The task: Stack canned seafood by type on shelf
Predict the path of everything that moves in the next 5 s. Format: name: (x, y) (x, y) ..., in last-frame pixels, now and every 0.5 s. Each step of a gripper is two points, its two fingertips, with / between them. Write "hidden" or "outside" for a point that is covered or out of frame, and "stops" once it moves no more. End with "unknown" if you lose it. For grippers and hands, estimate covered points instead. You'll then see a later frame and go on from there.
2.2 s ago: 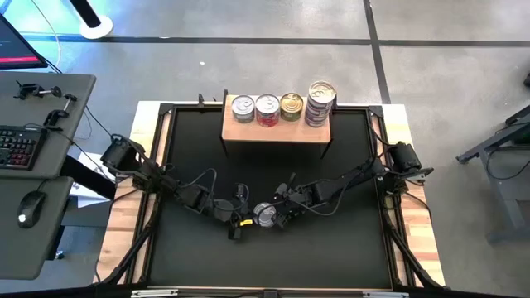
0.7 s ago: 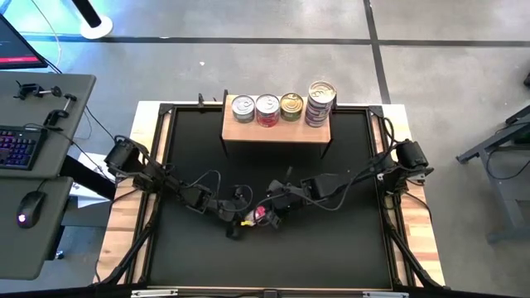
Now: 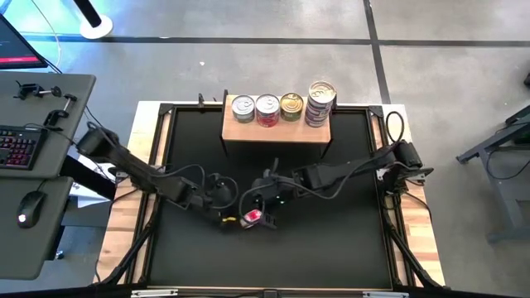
pink-labeled seafood can: (253, 217) (254, 217) (255, 214) hidden hidden hidden hidden hidden (268, 102) stops
left gripper: (244, 227)/(248, 202) (224, 218)/(224, 209) (222, 227)/(222, 224) (207, 203)/(207, 201) (205, 196)/(205, 193) (214, 201)/(214, 199) (220, 204)/(220, 202) (221, 205)/(221, 203) (229, 198)/(229, 196) (229, 187)/(229, 185) (222, 178)/(222, 176)
right gripper: (255, 226)/(247, 208) (258, 226)/(248, 208) (258, 223)/(250, 204) (260, 211)/(255, 190) (262, 165)/(264, 144) (266, 129)/(270, 108) (267, 114)/(271, 93) (266, 117)/(271, 93) (269, 127)/(279, 98) (285, 145)/(294, 120) (307, 168)/(311, 153)

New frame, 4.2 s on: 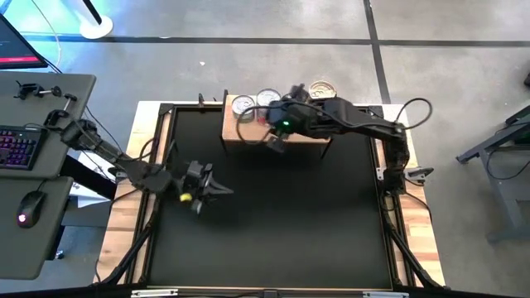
left gripper: (234, 193)/(234, 190) (226, 184)/(226, 181) (219, 175)/(219, 172) (214, 167)/(214, 165) (214, 168)/(214, 166) (214, 168)/(214, 166) (214, 168)/(214, 166) (212, 167)/(212, 165) (206, 163)/(206, 161) (202, 157)/(202, 155) (205, 161)/(205, 158)
right gripper: (272, 132)/(284, 101) (294, 154)/(301, 133) (316, 177)/(317, 165) (334, 199)/(332, 195) (337, 208)/(335, 206) (329, 186)/(328, 183) (326, 177)/(326, 175) (326, 181)/(326, 179) (329, 178)/(329, 176) (334, 171)/(334, 168) (333, 173)/(333, 170)

